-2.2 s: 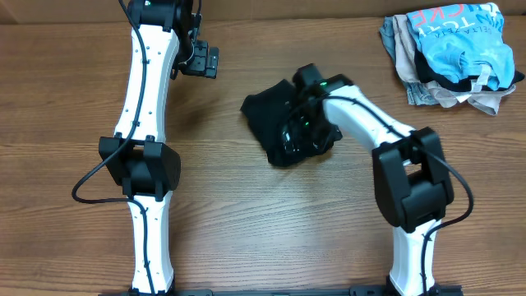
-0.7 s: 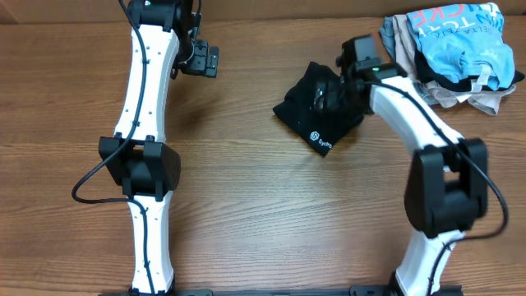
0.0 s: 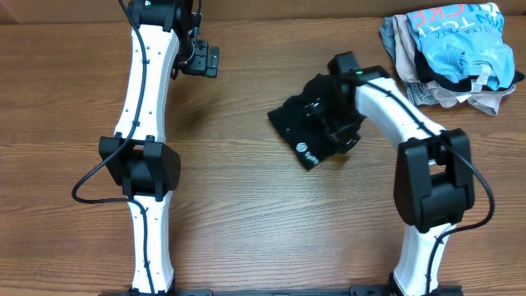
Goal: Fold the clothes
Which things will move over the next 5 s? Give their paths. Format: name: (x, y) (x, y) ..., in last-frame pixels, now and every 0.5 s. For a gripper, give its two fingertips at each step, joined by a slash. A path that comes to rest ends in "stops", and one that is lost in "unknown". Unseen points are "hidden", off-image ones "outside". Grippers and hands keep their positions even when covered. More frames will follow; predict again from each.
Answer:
black garment with white logo: (316, 123) (280, 142) (284, 141) (279, 145) (294, 138) (314, 130) (327, 125) (327, 125) (324, 124) (311, 117) (330, 73)
robot's right gripper: (307, 127)/(334, 152) (279, 139)/(308, 161) (285, 144)/(316, 130) (268, 158)/(289, 132) (267, 149)/(295, 132) (301, 115)/(334, 129) (331, 96)/(366, 114) (347, 121)/(377, 138) (336, 127)/(354, 142) (319, 125)/(321, 128) (335, 79)/(337, 81)

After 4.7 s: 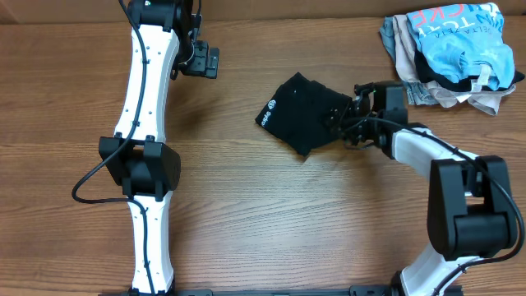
black garment with white logo: (304, 113) (347, 46) (427, 8) (465, 6) (466, 28) (465, 33) stops
robot's right gripper: (319, 118)/(321, 119) (356, 43)/(357, 45) outside outside (467, 36)/(473, 59) (496, 36)/(519, 67) (460, 62)/(504, 76) (385, 137)/(430, 125) (383, 123)/(427, 109) (344, 179)/(383, 152) (344, 181)/(385, 160)

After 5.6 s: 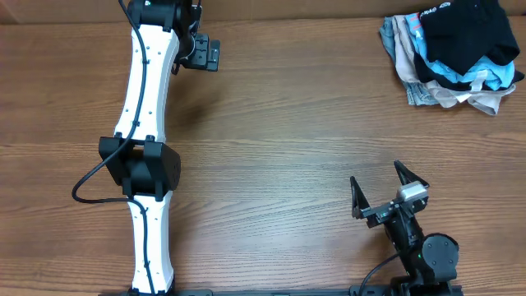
robot's left gripper: (174, 58)/(213, 61) (174, 58)/(213, 61) (181, 58)/(220, 62) (181, 103)/(229, 117) (123, 141)/(175, 143) (119, 144)/(173, 148) (123, 161)/(176, 164) (135, 167)/(182, 170) (140, 171)/(185, 174) stops

